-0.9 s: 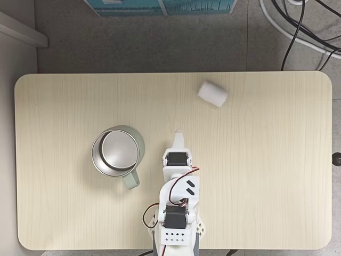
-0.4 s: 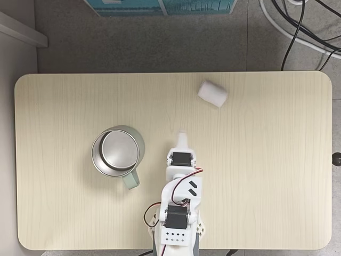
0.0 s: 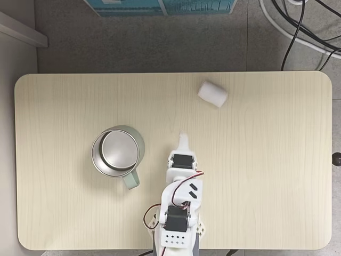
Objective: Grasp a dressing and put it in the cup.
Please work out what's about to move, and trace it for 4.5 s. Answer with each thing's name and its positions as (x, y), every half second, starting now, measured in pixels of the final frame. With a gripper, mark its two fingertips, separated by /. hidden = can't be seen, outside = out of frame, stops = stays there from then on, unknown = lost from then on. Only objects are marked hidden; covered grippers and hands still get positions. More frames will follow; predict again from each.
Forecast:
white gauze roll: (213, 94) (213, 94) (213, 94) (213, 94) (200, 101) (169, 119) (137, 137) hidden hidden hidden
white robot gripper: (183, 134)/(183, 132) (195, 121)/(196, 119) (206, 87)/(205, 109) (210, 85)/(208, 105) (199, 92)/(197, 109) (166, 110)/(168, 126) (133, 129)/(138, 142) (117, 135)/(127, 150) (105, 138)/(121, 155) (94, 141)/(115, 159)

